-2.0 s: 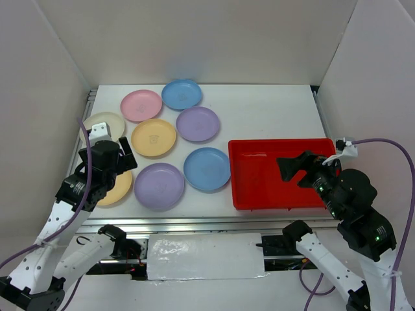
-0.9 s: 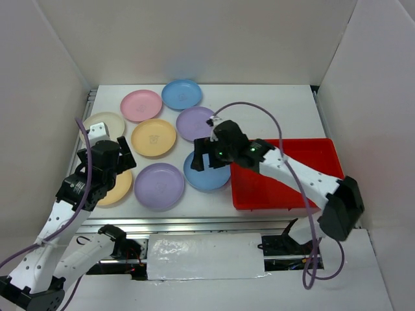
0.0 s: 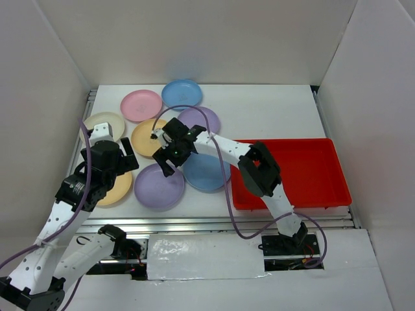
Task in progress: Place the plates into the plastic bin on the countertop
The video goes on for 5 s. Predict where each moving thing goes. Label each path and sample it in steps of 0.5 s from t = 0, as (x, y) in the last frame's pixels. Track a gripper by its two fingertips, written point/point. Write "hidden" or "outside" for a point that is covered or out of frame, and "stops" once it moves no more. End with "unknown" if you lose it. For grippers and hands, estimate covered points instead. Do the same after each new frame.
purple plate: (159, 186) (159, 186) (158, 185) (179, 179) (216, 171) (253, 163) (262, 170) stops
robot's right gripper: (166, 175)/(177, 163) (172, 171)/(175, 167) (173, 168)/(173, 167) (198, 150)/(199, 150) (271, 155)/(271, 155) (286, 169)/(287, 169) (281, 160)/(293, 176) (216, 143)/(236, 147) (168, 170)/(189, 164) (182, 176)/(194, 173) (183, 177)/(183, 177)

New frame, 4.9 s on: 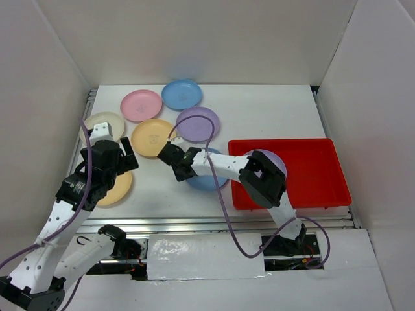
blue plate: (206, 168) (197, 158) (233, 162) (272, 169) (261, 170) stops
yellow plate: (154, 137) (154, 137) (154, 137) (154, 137) (154, 137) (154, 137) (154, 137) (155, 137) (156, 138) (190, 135) (251, 162)
robot's left gripper: (107, 162)/(132, 155) (99, 164)/(124, 154) (99, 164)/(124, 154) (101, 164)/(126, 155) (104, 163)/(129, 154) (132, 166)/(154, 155) (141, 168)/(154, 152) (140, 164)/(149, 151) (144, 153)/(144, 153) (156, 143)/(156, 143) (231, 160)/(231, 160)
robot's right gripper: (185, 175)/(185, 175) (166, 175)/(166, 175) (245, 148)/(245, 148) (252, 157)/(252, 157) (230, 152)/(253, 153) (223, 160)/(244, 157) (221, 180)/(238, 173) (222, 183)/(239, 174) (220, 188)/(236, 178) (232, 174)/(250, 170) (292, 158)/(307, 166)

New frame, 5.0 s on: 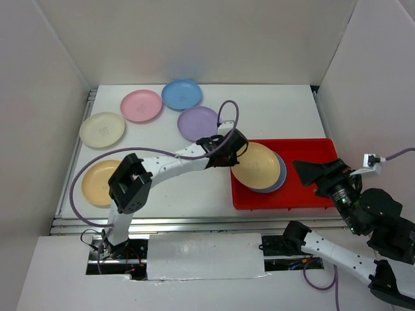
purple plate: (199, 124) (199, 124) (199, 124) (199, 124) (195, 131) (210, 136) (246, 161) (262, 169) stops
robot's left gripper: (231, 160)/(231, 160) (227, 160)/(248, 160) (171, 138)/(189, 127) (170, 125)/(185, 114) (180, 130)/(180, 130) (186, 121)/(187, 121) (241, 155)/(241, 155) (231, 150)/(251, 153) (129, 151)/(149, 138) (95, 203)/(105, 181) (101, 211)/(106, 189)
robot's right gripper: (292, 158)/(307, 166) (288, 161)/(304, 168) (264, 171)/(283, 171) (243, 183)/(261, 176) (247, 181)/(265, 174) (250, 176)/(269, 172) (300, 162)/(310, 168) (295, 164)/(307, 170) (238, 171)/(257, 172) (199, 179)/(216, 174) (200, 182)/(216, 176)

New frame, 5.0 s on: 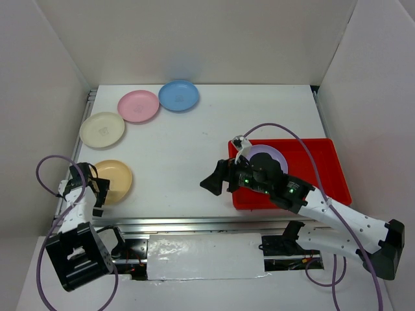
yellow plate: (107, 183) (110, 174) (114, 173) (131, 164) (231, 138) (261, 159) (261, 165) stops
robot's left gripper: (102, 211)/(107, 189) (103, 198)/(104, 193) (104, 194)/(104, 194) (117, 182)/(117, 182) (203, 139)/(203, 139) (234, 153)/(242, 153) (165, 132)/(184, 120) (105, 157)/(109, 136) (96, 158)/(97, 138) (99, 156)/(99, 143) (101, 155)/(101, 155)
robot's right gripper: (201, 182)/(216, 175) (203, 180)/(219, 174) (209, 178)/(225, 172) (213, 176)/(230, 170) (267, 150)/(286, 154) (291, 157)/(309, 163) (287, 159)/(306, 164) (247, 171)/(266, 167) (240, 174)/(259, 168) (238, 173)/(258, 167) (245, 169)/(265, 164)

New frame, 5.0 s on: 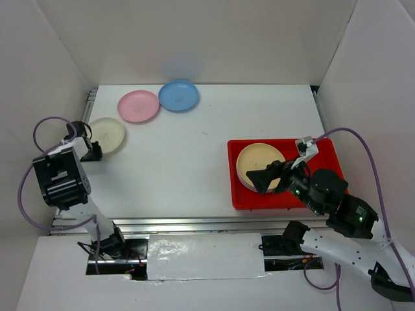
cream plate: (102, 136) (176, 121) (259, 158) (263, 166) stops
pink plate: (138, 106) (138, 106) (138, 106) (138, 106) (138, 106) (138, 106) (132, 112) (123, 121) (225, 134) (253, 158) (262, 164)
robot's left gripper: (101, 155)/(101, 155) (170, 127)/(170, 127) (232, 157)/(233, 157) (233, 159)/(253, 161) (144, 133)/(160, 118) (132, 133)/(139, 115) (128, 125)/(131, 116) (114, 138)/(114, 138) (201, 138)/(201, 138) (236, 163)/(236, 163) (235, 157)/(249, 156)
robot's right gripper: (245, 169)/(265, 164) (255, 161)/(275, 159) (277, 160)/(297, 162) (277, 161)/(296, 163) (260, 167)/(280, 165) (240, 177)/(259, 170) (239, 176)/(259, 169) (240, 175)/(260, 168) (258, 154)/(279, 155) (285, 156)/(303, 162) (282, 157)/(300, 163)

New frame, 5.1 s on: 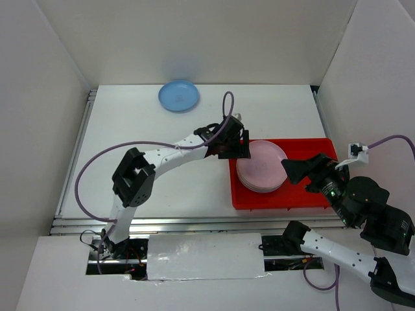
blue plate: (178, 96) (178, 96) (178, 96) (177, 95) (177, 115) (215, 135) (262, 159) (264, 163) stops
robot's left gripper: (232, 157)/(250, 156) (158, 136)/(173, 122) (149, 128)/(156, 112) (161, 110)/(163, 106) (160, 125)/(160, 125) (187, 134)/(187, 134) (235, 154)/(235, 154) (235, 152)/(254, 152) (165, 133)/(191, 129) (73, 168)/(99, 152) (62, 196)/(87, 181)
robot's right gripper: (281, 157)/(300, 163) (264, 163)/(284, 165) (238, 178)/(257, 172) (240, 174)/(259, 167) (242, 174)/(261, 167) (253, 166)/(273, 161) (271, 169)/(290, 167) (274, 171)/(293, 169) (290, 160)/(312, 162) (338, 162)/(361, 168) (347, 186)/(367, 188)

